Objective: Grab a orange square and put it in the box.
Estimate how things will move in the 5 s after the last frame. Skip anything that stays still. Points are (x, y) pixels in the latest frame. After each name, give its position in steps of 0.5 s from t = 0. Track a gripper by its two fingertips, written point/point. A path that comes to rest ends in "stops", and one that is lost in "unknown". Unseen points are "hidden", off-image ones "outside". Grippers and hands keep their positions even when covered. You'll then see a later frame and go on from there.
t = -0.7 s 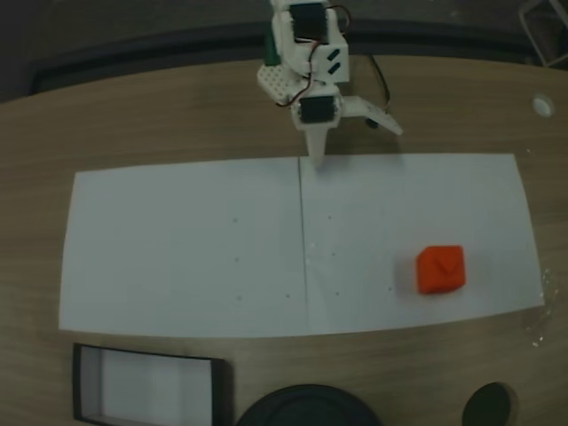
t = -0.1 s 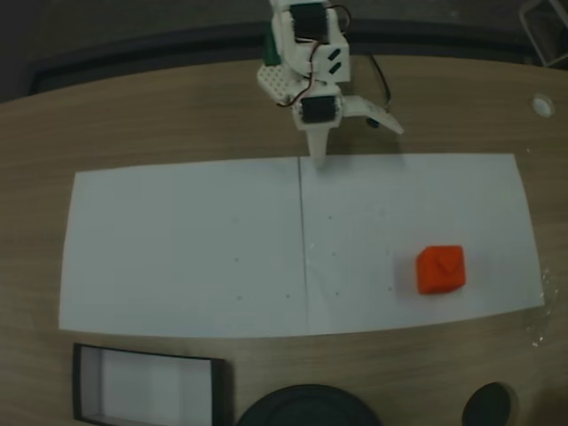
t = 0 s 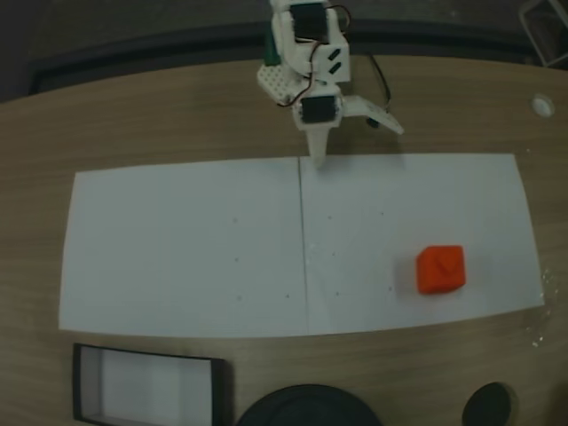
orange cube: (440, 270) (440, 270) (440, 270) (440, 270) (440, 270) (440, 270) (440, 270) (402, 282) (204, 312) (119, 342) (143, 378)
gripper: (325, 182)/(325, 182) (325, 182)/(325, 182) (325, 182)/(325, 182) (328, 186)/(328, 185) (382, 163)/(369, 160) (461, 240)/(430, 215) (460, 269)/(434, 242) (464, 286)/(447, 268) (200, 345)/(208, 323) (111, 365)/(127, 350) (141, 407)/(152, 392)

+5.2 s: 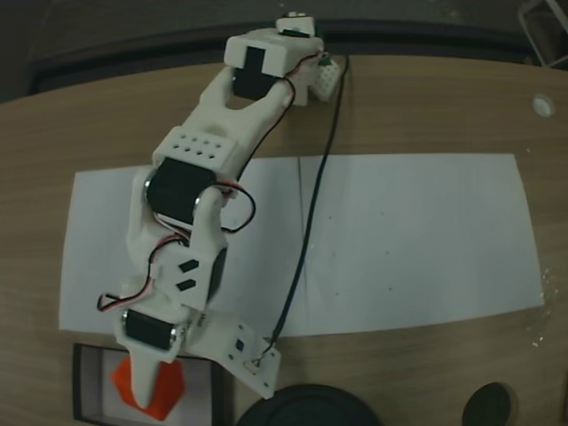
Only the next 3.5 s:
orange cube: (148, 383) (163, 393) (178, 403) (186, 408) stops
gripper: (142, 410)/(153, 395) (126, 395)/(150, 371) (270, 247)/(270, 247) (387, 2)/(386, 2) (348, 48)/(348, 48) (316, 133)/(316, 133) (308, 193)/(308, 193) unknown

